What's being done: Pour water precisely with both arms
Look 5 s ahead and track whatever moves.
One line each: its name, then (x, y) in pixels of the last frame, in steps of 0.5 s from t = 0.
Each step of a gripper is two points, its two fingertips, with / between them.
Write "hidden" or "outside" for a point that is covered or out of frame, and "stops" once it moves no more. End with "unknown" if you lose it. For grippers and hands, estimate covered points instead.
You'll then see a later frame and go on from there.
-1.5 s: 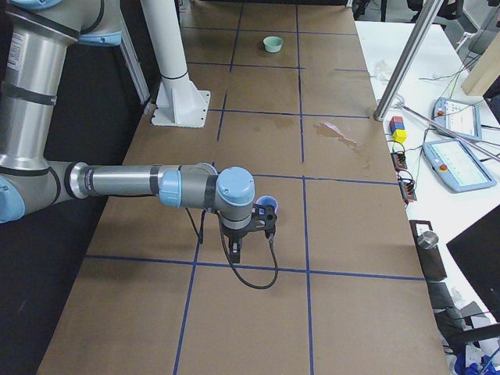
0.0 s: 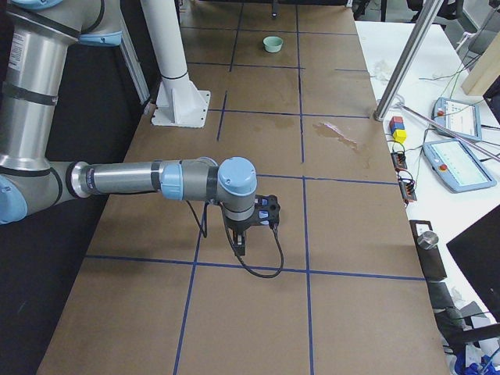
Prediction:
pale green bowl: (273, 44) (273, 44) (273, 43) (273, 43) (276, 48) (276, 59) (269, 82) (263, 99) (264, 103) (265, 107) (265, 109)
robot's left gripper: (272, 20)/(273, 25) (273, 31)/(274, 38) (272, 37)/(272, 44) (272, 43)/(272, 46) (277, 47)/(277, 47) (277, 59)/(277, 59) (268, 83)/(268, 83) (263, 102)/(263, 102) (266, 107)/(266, 107) (271, 98)/(270, 103) (270, 88)/(269, 93)
robot's right gripper: (240, 224)/(240, 251) (241, 221)/(242, 248) (244, 215)/(246, 242) (245, 212)/(249, 238) (246, 209)/(249, 235) (246, 209)/(249, 235) (246, 208)/(250, 234) (247, 207)/(250, 233) (248, 205)/(253, 232) (251, 200)/(255, 226) (257, 182)/(259, 205)

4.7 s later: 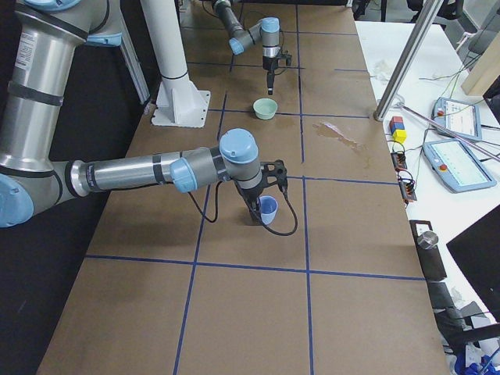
robot's left gripper: (271, 93)/(270, 98) (270, 87)/(269, 92) (270, 85)/(269, 90) (269, 84)/(269, 90) (270, 84)/(270, 89) (271, 83)/(271, 88) (272, 82)/(273, 87) (273, 81)/(274, 86) stops
robot's right gripper: (254, 193)/(258, 218) (256, 179)/(257, 201) (247, 182)/(248, 204) (246, 185)/(247, 207) (251, 186)/(250, 207) (252, 192)/(251, 213) (255, 192)/(255, 212) (256, 195)/(255, 215) (259, 196)/(258, 215) (260, 201)/(259, 220) (262, 198)/(261, 218)

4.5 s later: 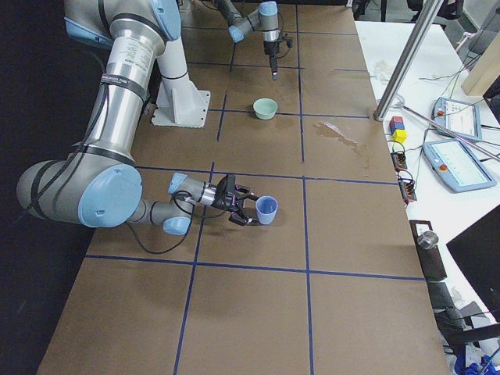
blue cup: (266, 210) (266, 210) (266, 210) (266, 210) (266, 209) (266, 209) (266, 210) (267, 211) (269, 209) (271, 208) (276, 185)
robot's right gripper: (260, 201)/(259, 220) (262, 198)/(261, 218) (262, 199)/(262, 218) (262, 198)/(262, 217) (263, 201)/(263, 220) (265, 202)/(265, 221) (267, 201)/(267, 220) (270, 204)/(270, 223) (273, 202)/(273, 221) (276, 202)/(276, 218) (280, 185)/(282, 201)

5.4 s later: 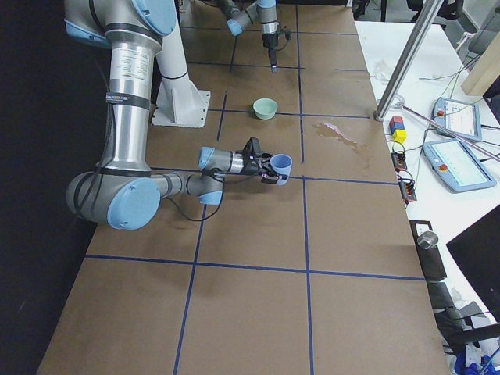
blue cup: (280, 169) (282, 142) (284, 115) (279, 111) (274, 107) (272, 105) stops
robot's right gripper: (284, 163)/(288, 177) (287, 128)/(291, 140) (286, 111)/(290, 119) (279, 108)/(283, 112) (276, 106)/(280, 107) (275, 104)/(279, 105) (273, 104)/(278, 102) (274, 109)/(279, 104) (274, 110)/(279, 102) stops

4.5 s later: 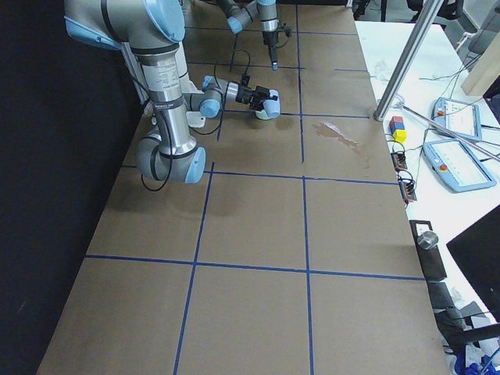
blue cup: (271, 104) (271, 103) (270, 103) (269, 103) (268, 104) (268, 130) (268, 159) (269, 188) (268, 199) (267, 204) (266, 206)
robot's right gripper: (274, 109)/(278, 100) (273, 109)/(278, 99) (273, 106)/(277, 97) (272, 102)/(276, 98) (272, 102)/(276, 105) (272, 122)/(275, 131) (274, 158)/(276, 172) (274, 183)/(275, 199) (274, 194)/(274, 211) (273, 198)/(272, 214) (271, 201)/(271, 217)

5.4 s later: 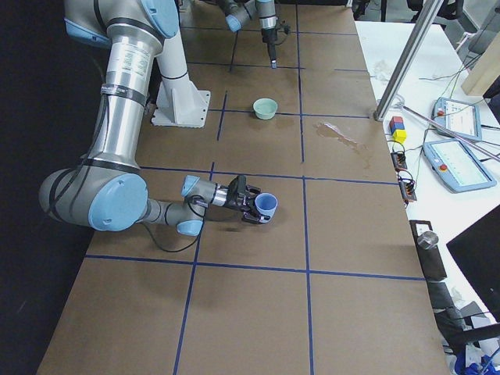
pale green bowl: (265, 109) (265, 109) (265, 109) (265, 109) (265, 109) (265, 109) (265, 109) (265, 109) (266, 106) (268, 97) (271, 88)
robot's left gripper: (273, 68)/(274, 72) (273, 67)/(274, 71) (272, 66)/(274, 70) (272, 66)/(273, 70) (270, 69)/(272, 73) (267, 78)/(270, 84) (265, 91)/(267, 99) (262, 98)/(265, 106) (262, 104)/(263, 107) (263, 104)/(263, 104) (269, 93)/(269, 93)
robot's right gripper: (271, 202)/(270, 219) (269, 204)/(268, 224) (269, 200)/(269, 221) (269, 196)/(271, 216) (269, 189)/(272, 209) (276, 191)/(280, 211) (287, 196)/(293, 217) (287, 204)/(294, 227) (284, 208)/(293, 233) (283, 206)/(293, 231) (281, 205)/(291, 230)

